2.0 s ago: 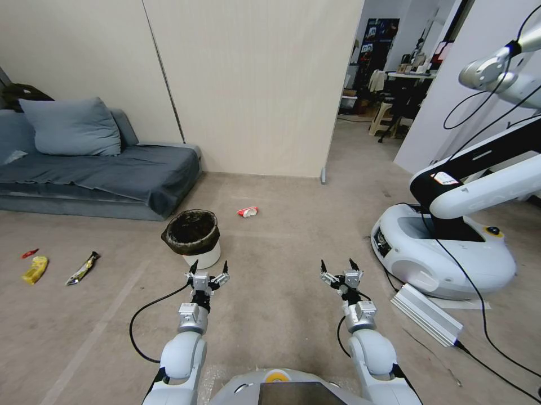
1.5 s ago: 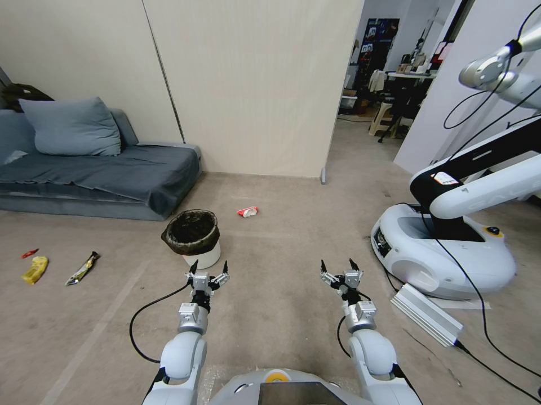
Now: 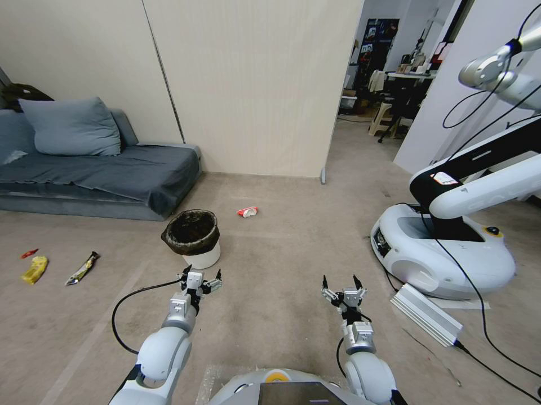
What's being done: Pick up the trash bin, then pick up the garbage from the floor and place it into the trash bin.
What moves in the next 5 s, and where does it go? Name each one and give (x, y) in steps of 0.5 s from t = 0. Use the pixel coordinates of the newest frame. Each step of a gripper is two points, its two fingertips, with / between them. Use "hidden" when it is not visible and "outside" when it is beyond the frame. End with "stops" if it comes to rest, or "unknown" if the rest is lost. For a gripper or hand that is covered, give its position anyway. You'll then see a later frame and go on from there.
white trash bin with black liner: (194, 239) (191, 243) (189, 248) (186, 256) (180, 266) (174, 279) (172, 285) stops
red and white wrapper: (248, 212) (247, 215) (247, 218) (246, 222) (245, 227) (244, 235) stops
robot's left gripper: (192, 267)/(220, 270) (193, 266)/(221, 270) (192, 266)/(220, 270) (192, 266)/(220, 270) (192, 265)/(220, 269) (191, 263)/(219, 267) (188, 263)/(216, 266) (186, 263)/(214, 265) (186, 263)/(215, 266) (187, 264)/(215, 267) (179, 266)/(208, 268)

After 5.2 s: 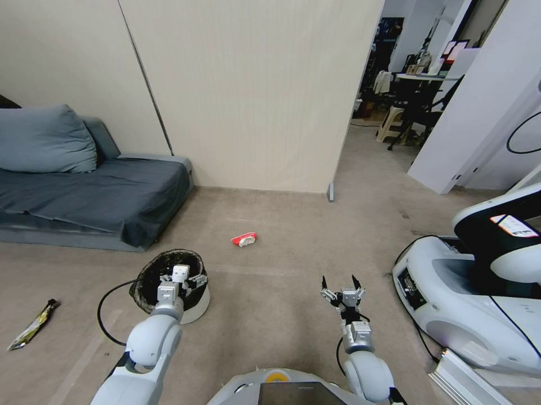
robot's left gripper: (175, 267)/(204, 269) (137, 262)/(170, 260) (80, 262)/(121, 255) (87, 274)/(126, 267) (113, 270)/(147, 265) (124, 275)/(156, 271) (129, 281)/(160, 277) (131, 286)/(162, 281) (132, 289)/(162, 283) (132, 291)/(162, 284) (134, 297)/(162, 289)

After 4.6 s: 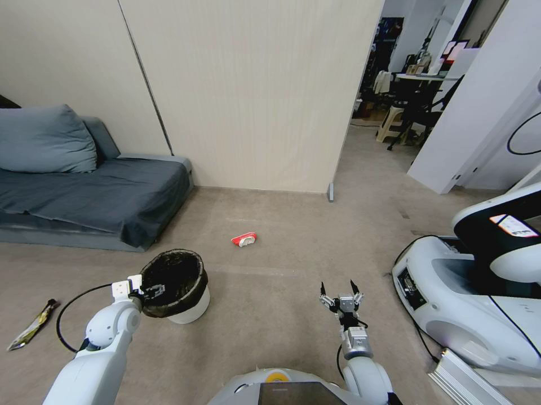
white trash bin with black liner: (172, 286) (170, 288) (174, 288) (177, 286) (179, 277) (188, 259) (210, 248) (216, 256) (216, 254) (215, 252) (213, 250)
red and white wrapper: (244, 240) (244, 240) (244, 240) (244, 240) (244, 240) (244, 240) (244, 240) hidden hidden hidden (242, 282)
robot's left gripper: (132, 293)/(162, 286) (134, 297)/(162, 289) (140, 293)/(158, 288) (147, 289)/(151, 288) (150, 275)/(150, 275) (160, 251)/(160, 251) (178, 233)/(178, 233) (184, 238)/(185, 238) (183, 237)/(183, 237) stops

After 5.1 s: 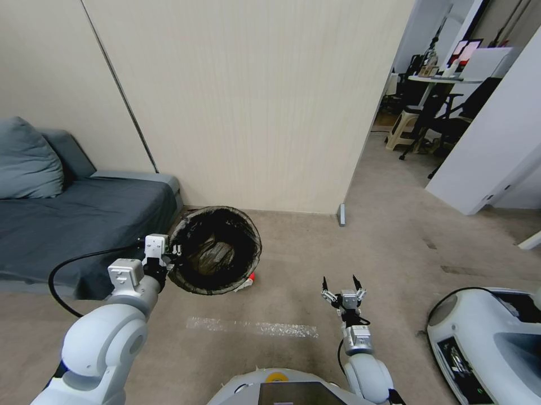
red and white wrapper: (242, 282) (241, 279) (241, 279) (241, 279) (243, 279) (248, 278) (254, 277) (257, 277) (263, 276) (270, 275) (277, 275)
robot's right gripper: (352, 276)/(324, 278) (353, 277)/(324, 279) (356, 267)/(328, 269) stops

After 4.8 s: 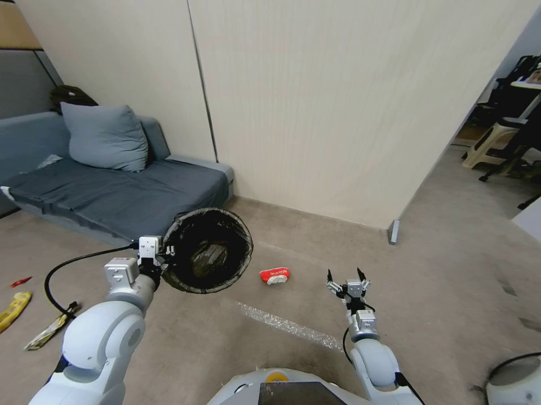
white trash bin with black liner: (206, 251) (204, 251) (201, 252) (199, 253) (198, 255) stops
red and white wrapper: (275, 275) (279, 275) (284, 276) (288, 276) (288, 276) (288, 276) (288, 276) (288, 276) (288, 276) (290, 276) (293, 276)
robot's left gripper: (173, 237)/(174, 237) (174, 237)/(174, 237) (169, 238)/(169, 238) (164, 242)/(164, 242) (161, 244)/(161, 244) stops
robot's right gripper: (357, 269)/(328, 271) (356, 269)/(328, 271) (358, 266)/(330, 269) (357, 240)/(336, 248) (330, 244)/(314, 255) (304, 245)/(291, 260) (278, 251)/(266, 267) (279, 260)/(267, 276) (287, 266)/(276, 283) (285, 273)/(274, 289) (296, 281)/(284, 296)

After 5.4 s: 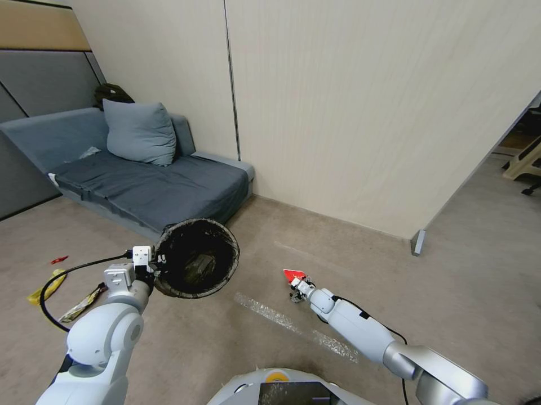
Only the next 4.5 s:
robot's right gripper: (303, 281)/(292, 296) (305, 279)/(294, 294) (312, 273)/(306, 281) (308, 268)/(308, 268) (309, 270)/(308, 271) (313, 264)/(305, 274) (311, 256)/(299, 271) (298, 253)/(285, 268) (294, 264)/(283, 280) (298, 266)/(287, 282)

